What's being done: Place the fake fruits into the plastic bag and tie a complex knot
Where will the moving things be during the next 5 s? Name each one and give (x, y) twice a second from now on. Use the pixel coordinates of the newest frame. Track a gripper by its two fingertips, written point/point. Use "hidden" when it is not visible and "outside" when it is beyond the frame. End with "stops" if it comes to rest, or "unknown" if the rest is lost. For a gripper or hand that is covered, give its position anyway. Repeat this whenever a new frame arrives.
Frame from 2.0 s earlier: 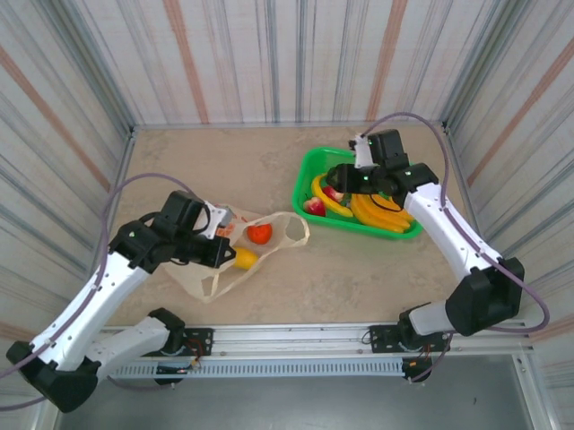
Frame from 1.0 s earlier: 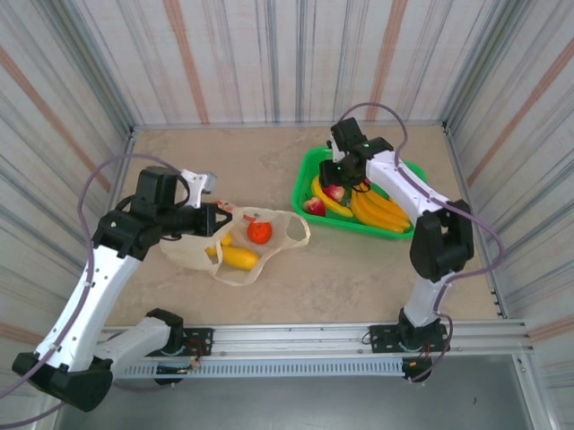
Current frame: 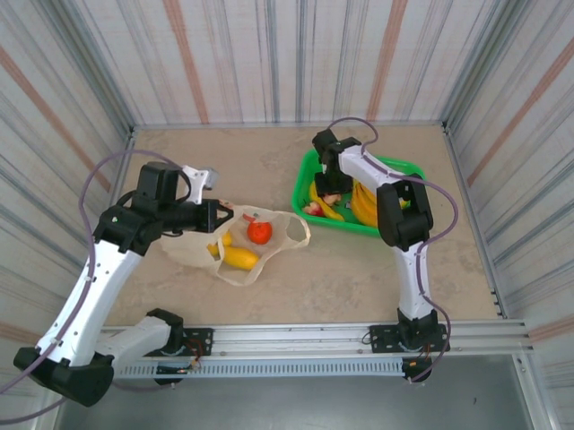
translucent plastic bag: (233, 241) (231, 233) (231, 231) (231, 230) stops
red fruit with green calyx: (331, 195) (336, 157) (264, 202) (238, 226) stops
dark green avocado: hidden (337, 176) hidden (337, 176) (337, 176) (337, 176) hidden (337, 176) (336, 179) (335, 182) (323, 188)
robot's left gripper: (232, 215)/(232, 215) (235, 199)/(235, 199) (233, 192)/(233, 192) (228, 190)/(228, 190) (226, 189)/(226, 189) stops
robot's right gripper: (322, 195)/(339, 193) (323, 151)/(342, 149) (258, 208)/(272, 197) (227, 228)/(242, 218) (222, 225)/(240, 214) (236, 218)/(249, 211) (283, 185)/(291, 181) (322, 170)/(336, 170) (321, 171)/(340, 167) (326, 183)/(342, 178) (328, 170)/(344, 166)

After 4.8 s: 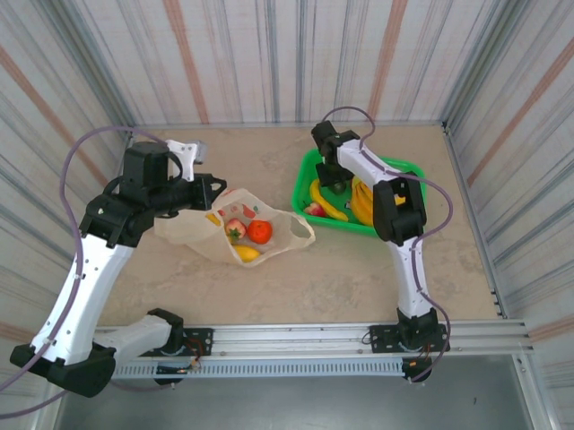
dark green avocado: (336, 183) (302, 197) (268, 211) (245, 224) (239, 231) (240, 232) stops
yellow lemon: (399, 193) (399, 193) (399, 193) (399, 193) (399, 193) hidden hidden (399, 193) (397, 193) (394, 191) (356, 170)
robot's right gripper: (327, 183)/(342, 178) (320, 151)/(338, 147) (259, 212)/(271, 198) (231, 224)/(245, 214) (218, 220)/(237, 208) (252, 210)/(255, 208) (343, 159)/(350, 159) (386, 173)/(403, 179) (386, 189)/(409, 192) (384, 189)/(402, 192) (373, 157)/(393, 160)

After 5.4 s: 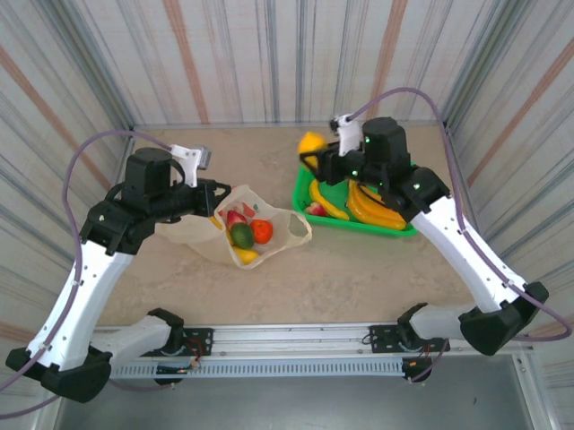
yellow lemon: (312, 146) (252, 221) (225, 211) (221, 207) stops
red apple: hidden (357, 178) (357, 178) (357, 178) (357, 178) (357, 178) (357, 178) (359, 178) (362, 178) (364, 163) (333, 166)
robot's right gripper: (303, 157)/(321, 150) (248, 236)/(261, 223) (222, 221)/(237, 210) (216, 214)/(237, 202) (237, 209)/(241, 207) (285, 167)/(291, 165) (365, 163)/(378, 168) (354, 165)/(375, 174) (351, 174)/(368, 181) (361, 154)/(378, 161) (302, 142)/(320, 140)

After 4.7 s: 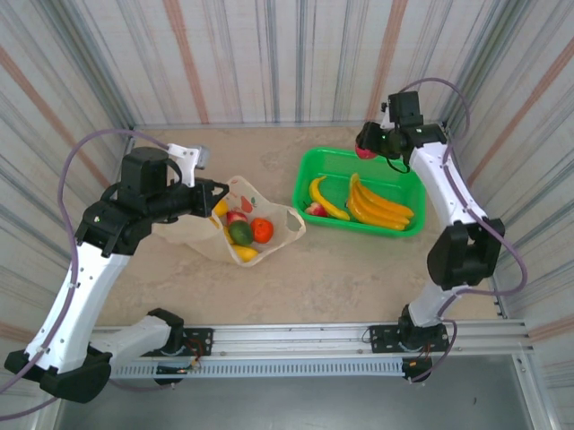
red apple: (366, 150) (305, 181) (244, 212) (229, 228) (226, 235) stops
green plastic basket: (359, 191) (359, 191) (359, 191) (359, 191) (359, 191) (359, 191) (359, 191) (359, 174) (360, 156) (361, 139) (361, 139)
single yellow banana: (324, 200) (324, 200) (324, 200) (324, 200) (324, 200) (324, 200) (324, 200) (325, 183) (330, 162) (334, 142) (334, 142)
bunch of bananas: (376, 206) (376, 206) (376, 206) (376, 206) (376, 206) (376, 206) (376, 206) (371, 188) (372, 168) (373, 149) (373, 149)
red and cream fruit: (315, 210) hidden hidden hidden hidden (315, 210) (315, 210) (317, 192) (318, 168) (319, 145) (320, 146)
robot's right gripper: (357, 140)/(375, 146) (261, 175)/(277, 166) (232, 218)/(247, 211) (209, 205)/(230, 198) (232, 201)/(235, 200) (295, 179)/(300, 177) (352, 241)/(372, 244) (347, 203)/(365, 207) (324, 174)/(341, 177) (292, 193)/(311, 185) (301, 219)/(301, 219)

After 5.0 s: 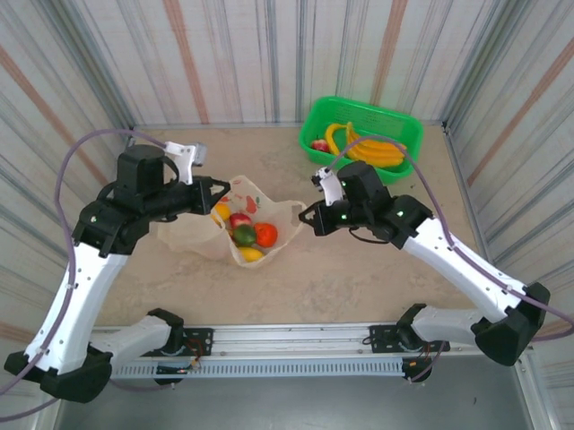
translucent plastic bag: (232, 224) (279, 246) (286, 251) (285, 248) (284, 247) (284, 247) (284, 249) (283, 249) (285, 245) (287, 240) (290, 235)
red fruit with green calyx: (239, 222) (273, 268) (278, 278) (276, 278) (274, 278) (274, 278) (274, 278) (274, 279) hidden hidden hidden
dark green avocado: (244, 235) hidden hidden hidden hidden hidden (302, 263) (300, 265) (301, 262) (303, 259) (296, 257)
yellow lemon: (220, 212) (254, 271) (258, 286) (257, 287) (257, 287) (257, 287) (260, 289) (261, 290) (274, 275) (291, 256) (295, 242)
red apple: (227, 237) (265, 264) (269, 268) (267, 266) (265, 267) (264, 268) (264, 270) (264, 272) (269, 265) (275, 255) (283, 232)
orange tangerine: (265, 235) (325, 277) (334, 288) (333, 288) (333, 288) (333, 288) (332, 289) (332, 289) (331, 288) (330, 287) (325, 287)
yellow mango: (248, 254) (295, 289) (300, 298) (296, 299) (292, 298) (289, 298) (287, 300) (286, 302) (285, 297) (284, 290) (275, 276)
robot's left gripper: (228, 188)/(228, 188) (219, 175)/(219, 175) (246, 168)/(256, 167) (234, 185)/(249, 193) (233, 175)/(247, 180) (245, 182)/(245, 182) (246, 184)/(246, 184) (247, 186)/(247, 186) (247, 185)/(247, 185) (246, 185)/(247, 185) (234, 167)/(257, 185)
robot's right gripper: (301, 218)/(301, 218) (324, 186)/(324, 186) (321, 175)/(321, 175) (318, 174)/(318, 174) (318, 177)/(318, 177) (321, 190)/(335, 185) (311, 165)/(330, 153) (281, 163)/(296, 158) (275, 169)/(288, 166) (280, 157)/(280, 157) (262, 156)/(262, 156)

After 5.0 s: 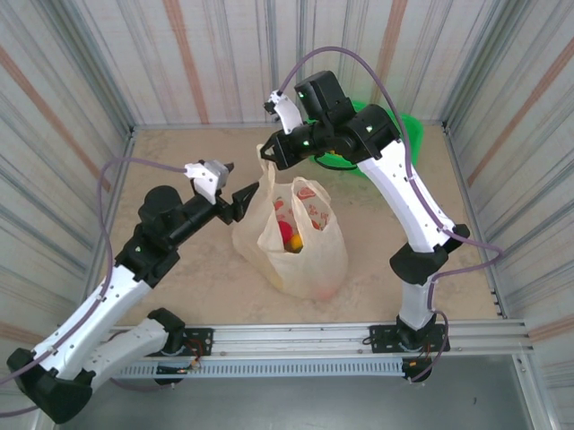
yellow mango: (275, 276) (281, 263) stops
robot's left gripper: (234, 167)/(257, 184) (249, 173)/(268, 200) (270, 165)/(285, 191) (283, 177)/(289, 189) (285, 182)/(286, 183) (283, 179)/(285, 182) (284, 181)/(287, 186) (285, 187)/(285, 187) (282, 191)/(282, 191) (276, 188)/(276, 188) (274, 185)/(274, 185)
robot's right gripper: (262, 156)/(262, 156) (258, 160)/(259, 160) (256, 165)/(256, 165) (254, 167)/(254, 167) (261, 166)/(261, 166) (272, 164)/(272, 164) (278, 163)/(278, 163) (286, 165)/(288, 165) (304, 160)/(321, 150) (318, 206)/(340, 173) (276, 238)/(289, 200)

